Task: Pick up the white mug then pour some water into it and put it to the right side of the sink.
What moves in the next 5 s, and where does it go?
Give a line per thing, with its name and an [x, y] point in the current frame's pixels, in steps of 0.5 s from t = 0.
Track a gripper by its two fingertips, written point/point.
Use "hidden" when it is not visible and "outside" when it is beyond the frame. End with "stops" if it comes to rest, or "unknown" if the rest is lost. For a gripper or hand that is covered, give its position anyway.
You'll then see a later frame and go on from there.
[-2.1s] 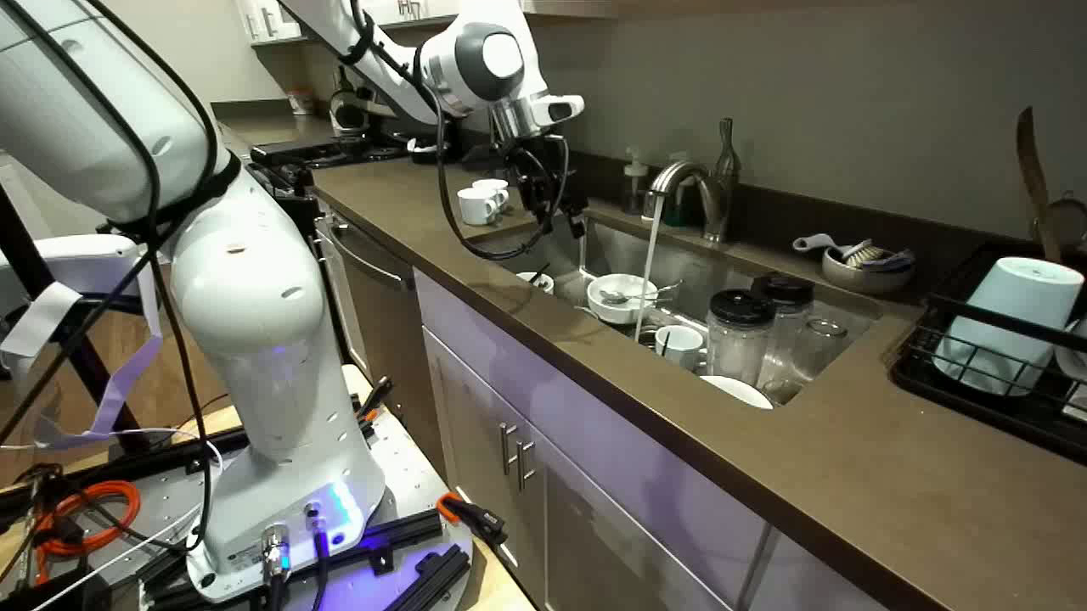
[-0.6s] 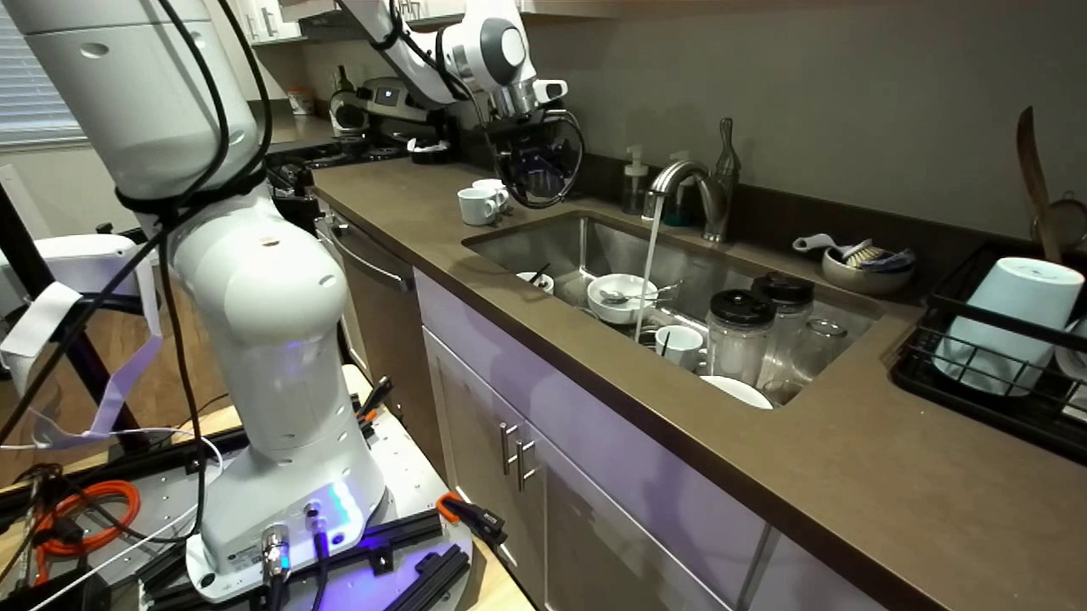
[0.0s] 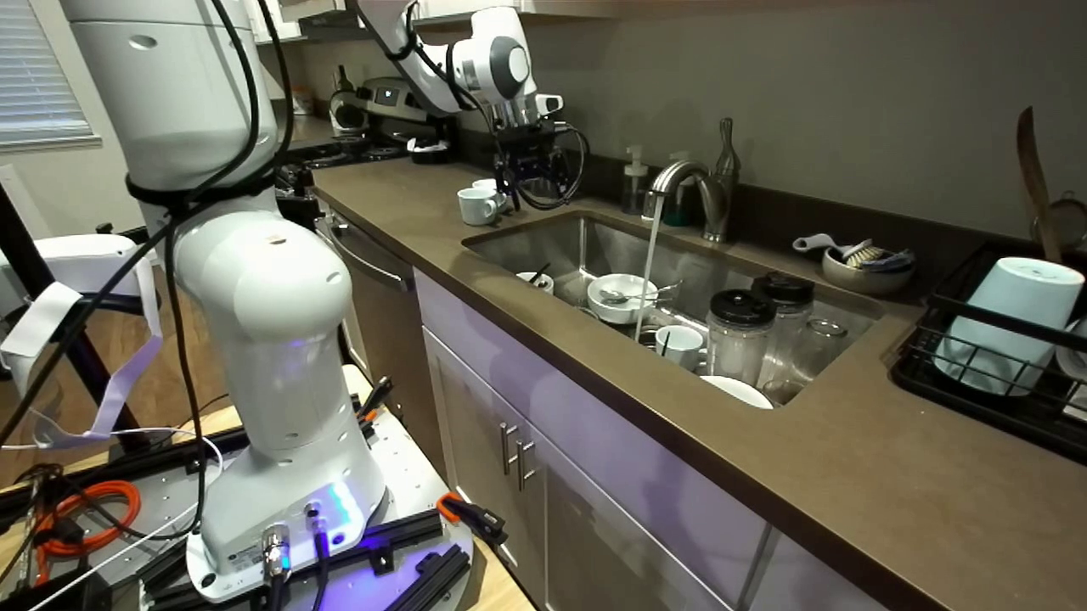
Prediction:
gripper: [561, 203]/[521, 210] [543, 203]/[504, 211] [529, 200]/[494, 208] [516, 211]/[487, 218] [514, 209]/[493, 214] [513, 213]/[497, 217] [514, 211]/[493, 215] [506, 216]/[491, 218] [498, 219]/[493, 220] stops

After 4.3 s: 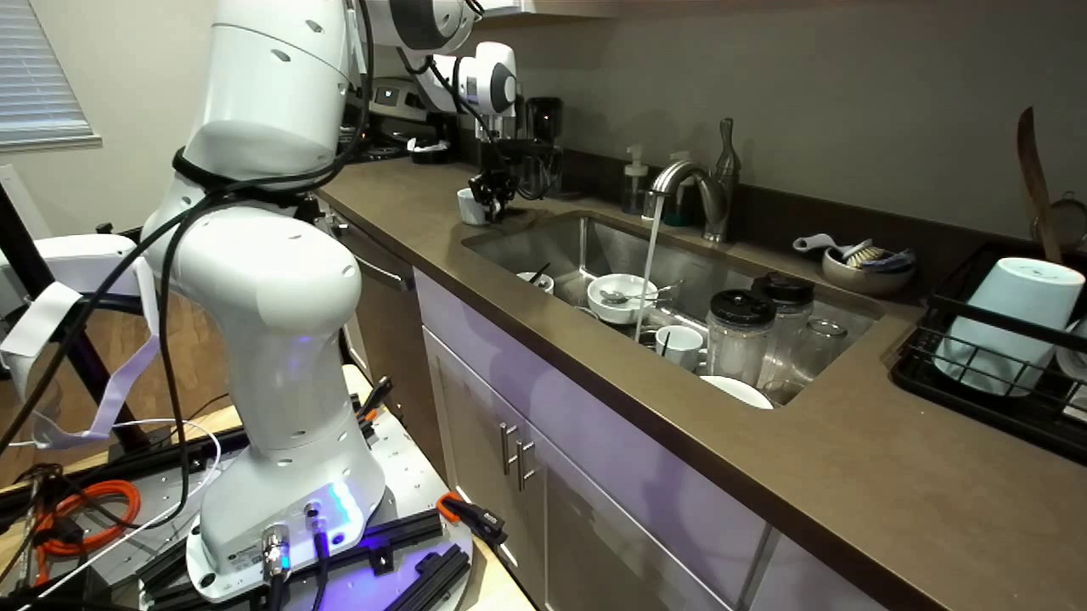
white mug: [476, 207] [474, 206] [473, 206] [477, 205] [487, 201] [502, 201] [517, 206] [529, 213] [539, 220] [555, 226] [574, 226]
gripper: [501, 218]/[490, 220] [498, 219]/[493, 220] [496, 219]/[491, 220] [497, 218]/[493, 218] [511, 207]/[506, 208] [537, 210]/[531, 210] [538, 220]/[532, 221] [536, 229]/[529, 229] [541, 244]/[533, 243] [554, 252]/[547, 251] [572, 249]/[565, 248]

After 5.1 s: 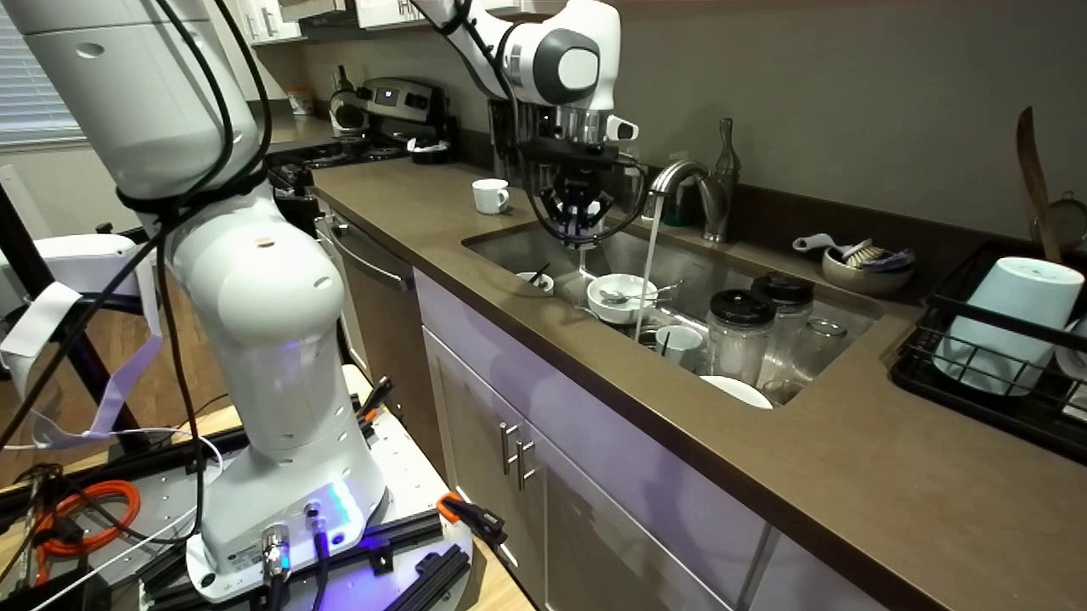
white mug: [579, 226] [582, 231] [585, 237] [596, 241] [618, 244] [633, 247] [635, 248] [635, 248] [632, 251] [625, 261] [618, 270]
gripper: [576, 247]/[569, 246] [581, 248]/[573, 247] [574, 257]/[568, 255] [584, 257]/[578, 255] [604, 260]/[599, 258] [619, 264]/[613, 261] [619, 264]/[613, 262] [619, 265]/[613, 262] [619, 265]/[613, 263] [619, 265]/[613, 263] [601, 286]/[595, 283]

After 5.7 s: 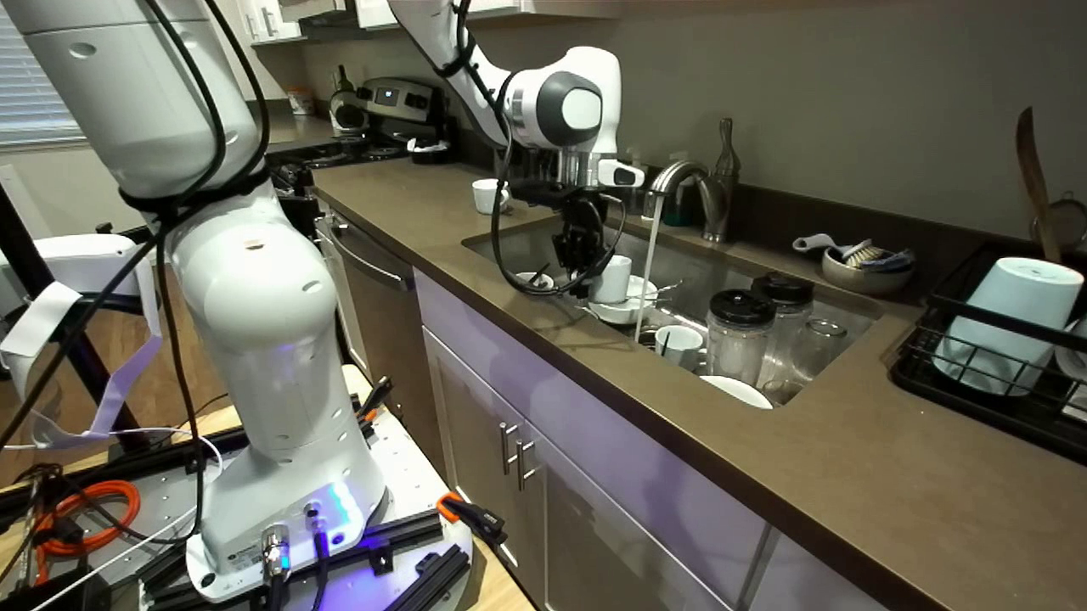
white mug: [606, 278] [632, 280] [661, 282] [683, 284] [702, 293] [723, 306] [732, 313] [730, 317] [731, 323] [747, 335] [782, 334]
gripper: [582, 298]/[577, 296] [606, 299]/[601, 296] [631, 305]/[626, 301] [651, 305]/[646, 301] [663, 316]/[659, 311] [681, 332]/[677, 326] [690, 337]/[685, 331] [686, 342]/[682, 335] [685, 343]/[681, 337] [696, 359]/[692, 352] [724, 360]/[720, 353]

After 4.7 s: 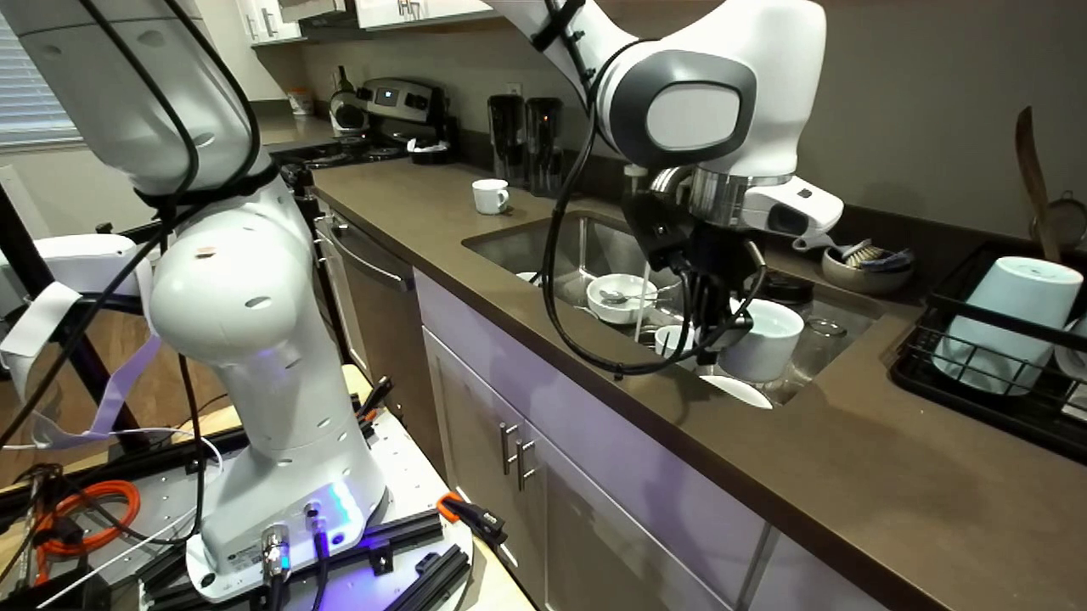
white mug: [758, 339] [794, 331] [828, 331] [856, 346] [875, 375] [888, 394] [898, 405] [909, 414] [919, 423] [921, 418] [924, 414]
gripper: [704, 363]/[700, 356] [736, 355]/[732, 348] [772, 347]/[767, 340] [794, 358]/[790, 351] [809, 387]/[805, 379] [812, 408]/[809, 399] [830, 424]/[826, 414] [836, 434]/[833, 424] [839, 433]/[836, 424] [843, 429]/[839, 420] [846, 425]/[843, 416]

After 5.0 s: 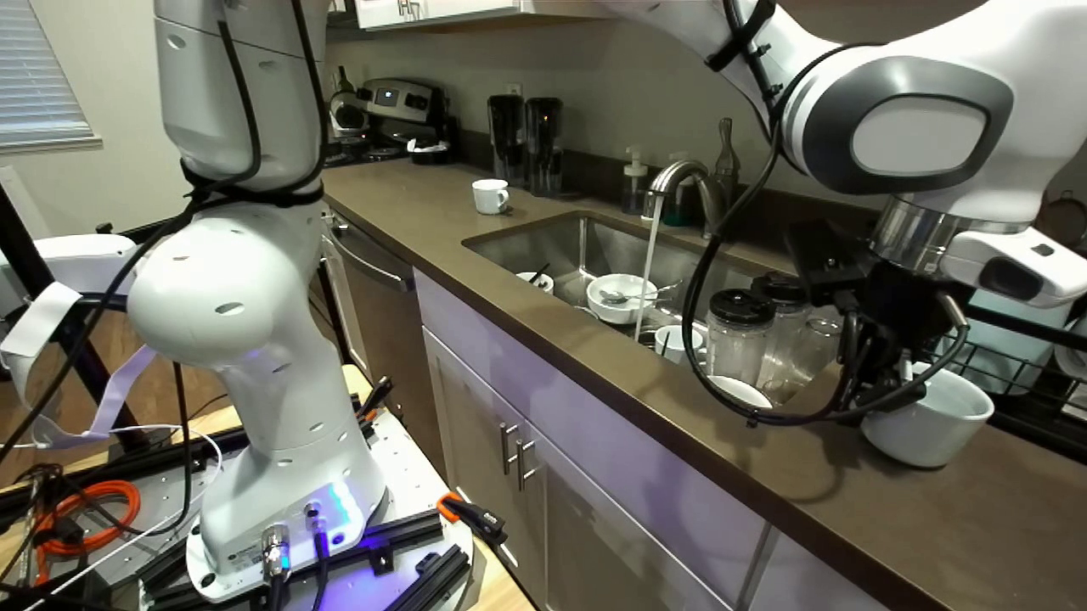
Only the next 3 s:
gripper: [846, 425]/[843, 416] [848, 424]/[844, 413] [835, 435]/[826, 411] [847, 434]/[829, 386] [839, 414]/[817, 366] [804, 356]/[776, 315] [762, 313]/[731, 277]

